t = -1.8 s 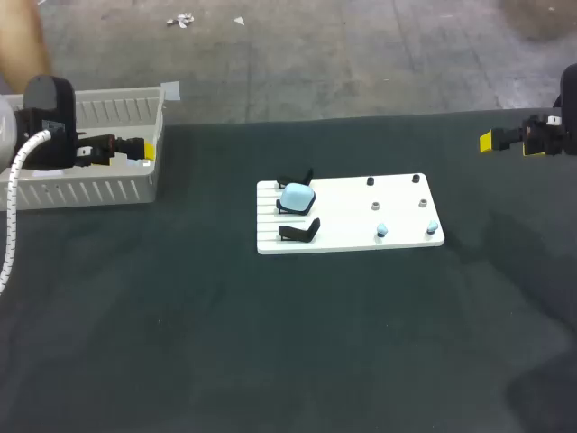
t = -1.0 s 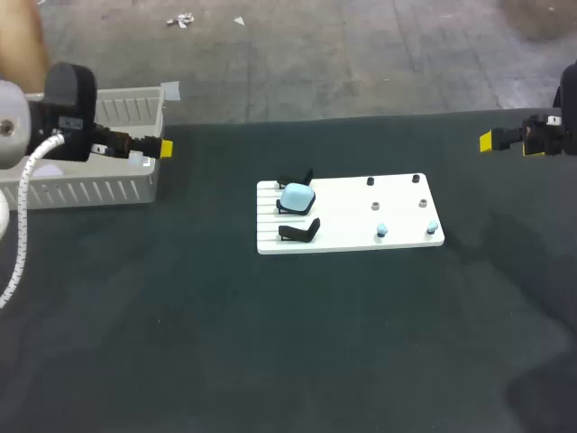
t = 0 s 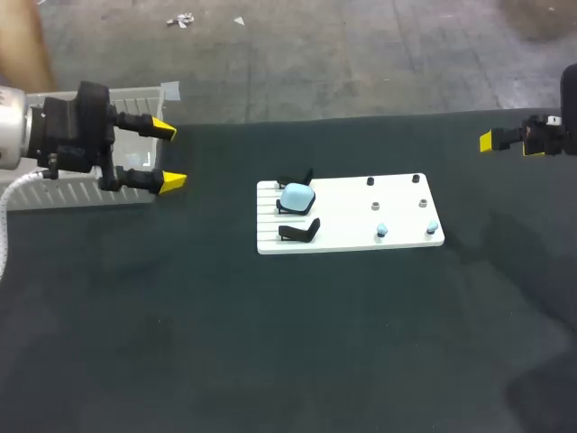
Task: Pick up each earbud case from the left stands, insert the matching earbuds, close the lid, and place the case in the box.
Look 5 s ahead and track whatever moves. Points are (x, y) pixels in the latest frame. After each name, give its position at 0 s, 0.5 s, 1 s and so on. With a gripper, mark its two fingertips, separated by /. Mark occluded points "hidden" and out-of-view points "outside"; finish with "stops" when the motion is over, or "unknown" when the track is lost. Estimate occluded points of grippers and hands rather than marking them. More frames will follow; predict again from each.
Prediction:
robot's left gripper: (174, 135)/(183, 178) (173, 133)/(179, 175) (200, 149)/(205, 190) (256, 164)/(259, 201) (283, 173)/(285, 208) (285, 179)/(288, 213) (286, 185)/(289, 210) (290, 192)/(291, 210) (294, 196)/(295, 211) stops

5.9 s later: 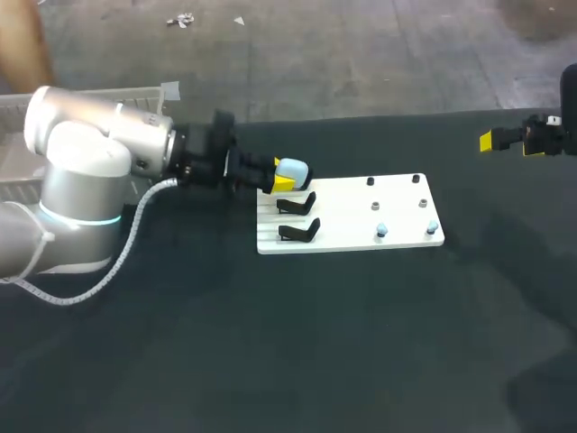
light blue earbud case: (292, 173) (310, 157) (325, 150) (337, 149) (347, 149) (346, 147) (345, 146) (339, 143) (324, 135) (315, 132) (313, 133)
robot's left gripper: (293, 174)/(293, 183) (308, 158)/(309, 167) (330, 148)/(332, 158) (346, 147)/(347, 157) (348, 150)/(348, 160) (345, 152)/(346, 162) (346, 147)/(347, 157) (343, 150)/(344, 160) (329, 139)/(329, 149) (318, 136)/(319, 146) (318, 138)/(319, 148)
robot's right gripper: (484, 147)/(524, 150) (436, 157)/(477, 152) (389, 163)/(427, 155) (365, 163)/(400, 153) (367, 156)/(401, 147) (368, 150)/(403, 141) (364, 155)/(398, 146) (368, 150)/(402, 140) (404, 165)/(446, 155) (422, 197)/(470, 185) (421, 201)/(471, 189)

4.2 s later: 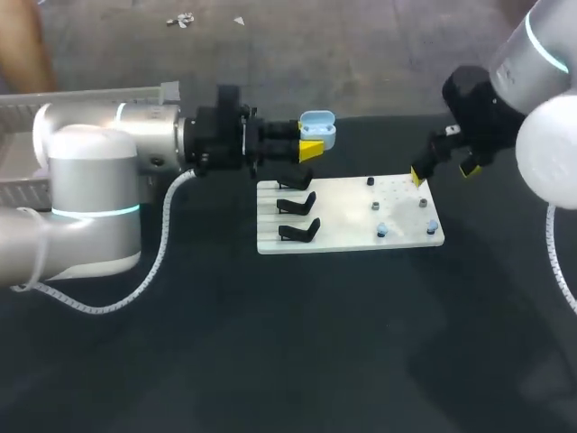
light blue earbud: (433, 226) (433, 226) (433, 226) (433, 226) (433, 226) (433, 226) (433, 226) (433, 226) (434, 222) (433, 204) (428, 189)
robot's right gripper: (417, 180)/(462, 170) (423, 202)/(473, 190) (422, 205)/(472, 192) (418, 227)/(469, 210) (418, 240)/(462, 222) (426, 235)/(450, 226) (426, 233)/(447, 225) (428, 232)/(442, 227) (428, 230)/(437, 227) (427, 207)/(436, 203) (425, 184)/(435, 181)

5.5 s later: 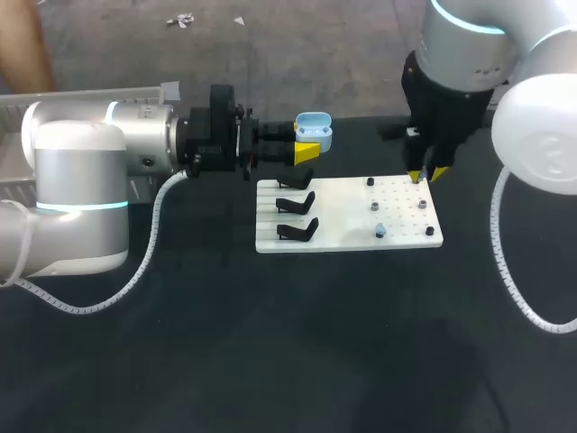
light blue earbud: (423, 175) (411, 170) (395, 160) (363, 130) (342, 121) (327, 120) (322, 122) (321, 123) (321, 126) (321, 129) (321, 131)
robot's right gripper: (419, 178)/(430, 177) (401, 174)/(413, 178) (391, 161)/(402, 166) (358, 127)/(369, 131) (338, 121)/(349, 124) (324, 118)/(336, 121) (319, 120)/(330, 123) (319, 122)/(329, 125) (319, 124)/(330, 127) (319, 129)/(329, 132) (297, 113)/(339, 126)

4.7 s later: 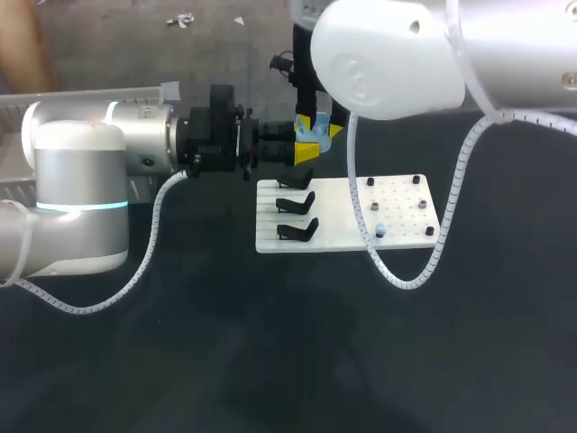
robot's right gripper: (316, 128)/(332, 133) (300, 118)/(360, 136) (354, 173)/(416, 194) (368, 198)/(419, 230) (360, 213)/(407, 244) (355, 214)/(402, 244) (358, 222)/(399, 248) (365, 225)/(388, 240) (369, 227)/(386, 237) (372, 227)/(388, 237) (374, 229)/(389, 238)

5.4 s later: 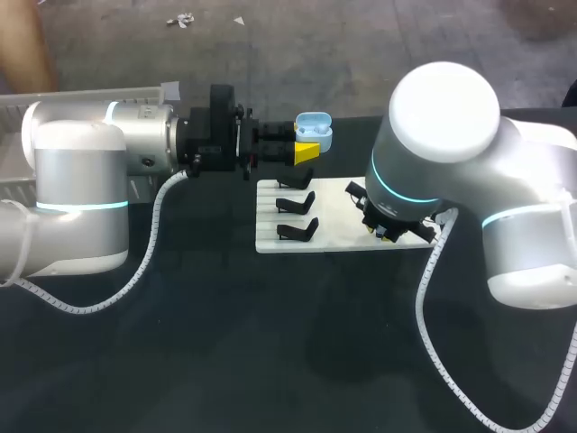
light blue earbud: (380, 230) (380, 229) (379, 226) (373, 203) (353, 170) (339, 149) (329, 137) (319, 124) (315, 122) (312, 123) (309, 124)
robot's right gripper: (376, 231)/(385, 237) (375, 231)/(384, 236) (373, 230)/(383, 234) (365, 208)/(377, 209) (351, 174)/(363, 174) (319, 141)/(330, 138) (310, 132)/(321, 129) (313, 124)/(324, 121) (305, 121)/(315, 118) stops

